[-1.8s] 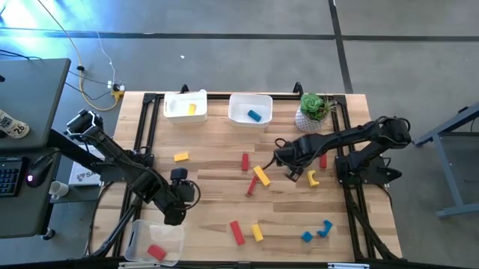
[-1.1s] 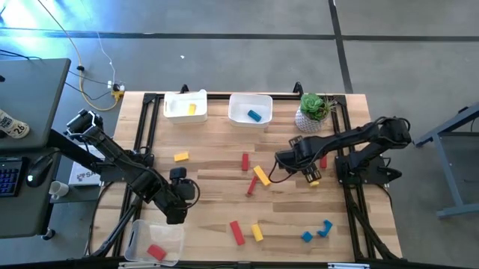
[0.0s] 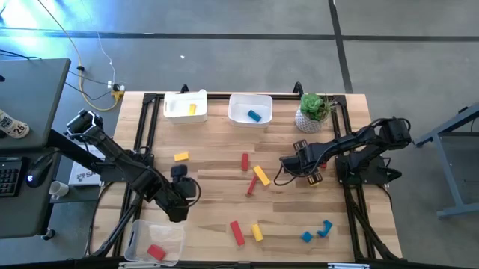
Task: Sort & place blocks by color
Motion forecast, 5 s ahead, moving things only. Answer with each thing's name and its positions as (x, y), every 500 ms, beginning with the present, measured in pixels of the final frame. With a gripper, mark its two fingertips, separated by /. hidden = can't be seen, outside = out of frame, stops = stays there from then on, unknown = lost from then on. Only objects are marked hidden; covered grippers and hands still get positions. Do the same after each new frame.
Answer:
blue rectangular block: hidden hidden hidden (262, 114) (256, 93) (253, 104) (256, 105) stops
robot's left gripper: (194, 189)/(194, 199) (199, 179)/(199, 188) (202, 164)/(204, 173) (200, 154)/(203, 162) (191, 144)/(195, 152) (187, 145)/(191, 153) (196, 153)/(200, 161) (197, 155)/(200, 163) (197, 154)/(201, 162) (198, 153)/(202, 161) (202, 154)/(206, 161)
robot's right gripper: (306, 166)/(303, 159) (303, 160)/(302, 156) (281, 147)/(282, 142) (255, 117)/(258, 112) (253, 98)/(256, 94) (251, 108)/(254, 105) (253, 112)/(258, 106) (252, 124)/(258, 117) (255, 155)/(260, 149) (257, 168)/(263, 161) (259, 174)/(265, 167)

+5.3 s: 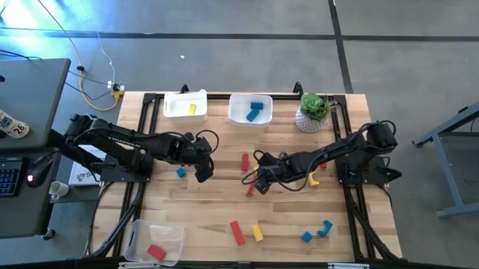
long yellow block: (262, 176) (262, 176) hidden hidden hidden hidden (247, 159) (240, 146) (236, 141) (235, 139) (233, 135)
robot's left gripper: (205, 154)/(209, 161) (206, 152)/(210, 160) (206, 151)/(211, 159) (206, 150)/(211, 158) (210, 149)/(215, 155) (214, 144)/(220, 149) (220, 139)/(226, 143) (224, 137)/(229, 141) (227, 135)/(232, 139) stops
robot's right gripper: (260, 176)/(266, 169) (261, 180)/(267, 174) (262, 180)/(268, 174) (265, 178)/(268, 175) (267, 176)/(270, 173) (265, 171)/(267, 168) (250, 162)/(252, 158) (243, 149)/(245, 145) (236, 144)/(238, 140) stops

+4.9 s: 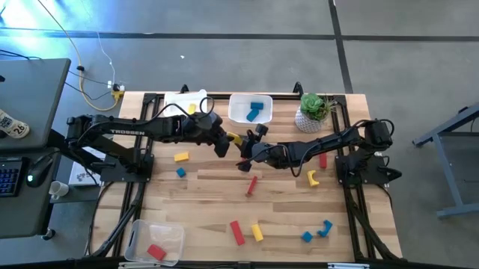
long yellow block: (235, 138) (223, 124) (211, 109) (201, 98) hidden hidden hidden hidden (197, 108) stops
robot's left gripper: (231, 135)/(232, 137) (228, 131)/(229, 132) (209, 107)/(210, 108) (192, 97)/(194, 98) (189, 98)/(192, 99) (188, 97)/(193, 99) (200, 100)/(204, 103) (206, 109)/(209, 113) (206, 129)/(209, 132) (209, 140)/(211, 144) (208, 138)/(211, 142)
robot's right gripper: (236, 143)/(238, 138) (239, 140)/(244, 132) (242, 148)/(247, 139) (250, 155)/(255, 147) (258, 169)/(262, 160) (273, 172)/(278, 165) (293, 169)/(299, 162) (285, 171)/(287, 163) (268, 181)/(265, 172) (259, 186)/(254, 178) (255, 188)/(250, 180)

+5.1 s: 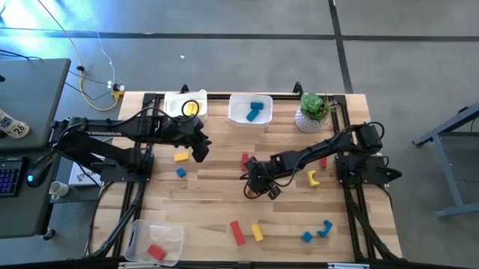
narrow red block: (252, 185) (251, 185) (248, 176) (244, 163) (238, 159) (233, 155) (230, 155) (230, 156) (226, 161) (207, 182) (181, 207)
robot's left gripper: (208, 138)/(211, 142) (208, 136)/(211, 140) (208, 136)/(211, 140) (209, 138)/(211, 144) (213, 142)/(215, 151) (223, 150)/(224, 160) (229, 149)/(230, 159) (229, 154)/(230, 155) (226, 160)/(226, 162) (205, 180)/(205, 182) (178, 205)/(178, 207)
robot's right gripper: (255, 188)/(249, 180) (255, 187)/(252, 183) (251, 180)/(251, 179) (246, 166)/(246, 164) (238, 157)/(238, 155) (231, 156)/(231, 155) (231, 156)/(231, 155) (231, 157)/(231, 156) (231, 163)/(231, 157) stops

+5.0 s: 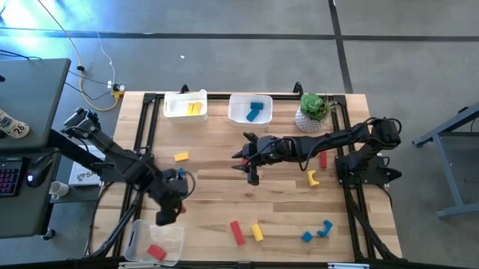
narrow red block: (181, 207) (165, 222) hidden hidden hidden hidden hidden hidden (153, 239) stops
robot's left gripper: (178, 205)/(178, 207) (161, 221)/(161, 223) (153, 233)/(153, 235) (151, 232)/(152, 239) (153, 230)/(154, 238) (170, 218)/(170, 226) (190, 196)/(190, 203) (198, 180)/(199, 187) (200, 174)/(201, 181) stops
robot's right gripper: (232, 166)/(233, 158) (232, 163)/(233, 155) (233, 157)/(235, 149) (234, 152)/(235, 144) (235, 154)/(237, 146) (253, 171)/(256, 165) (271, 174)/(275, 168) (292, 172)/(297, 167) (304, 175)/(310, 170) (307, 176)/(313, 171) (312, 180)/(318, 175)

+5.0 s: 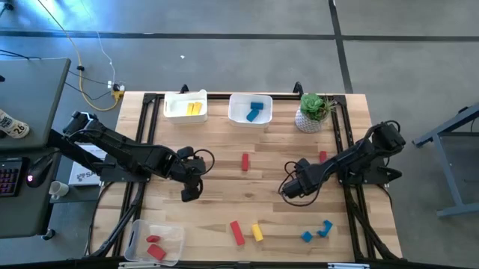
yellow arch block: hidden hidden hidden hidden (253, 173) (250, 171) (251, 176) (248, 178) stops
robot's left gripper: (201, 174)/(202, 180) (201, 174)/(202, 180) (202, 171)/(203, 178) (207, 164)/(208, 171) (217, 164)/(216, 171) (225, 165)/(223, 175) (238, 165)/(235, 179) (240, 170)/(236, 184) (244, 172)/(239, 185) (245, 174)/(240, 187) (249, 172)/(244, 185)
robot's right gripper: (312, 180)/(318, 175) (306, 183)/(312, 179) (311, 181)/(312, 180) (278, 175)/(278, 175) (258, 179)/(258, 179) (251, 177)/(251, 177) (255, 182)/(255, 181) (252, 186)/(252, 186) (250, 187)/(250, 187) stops

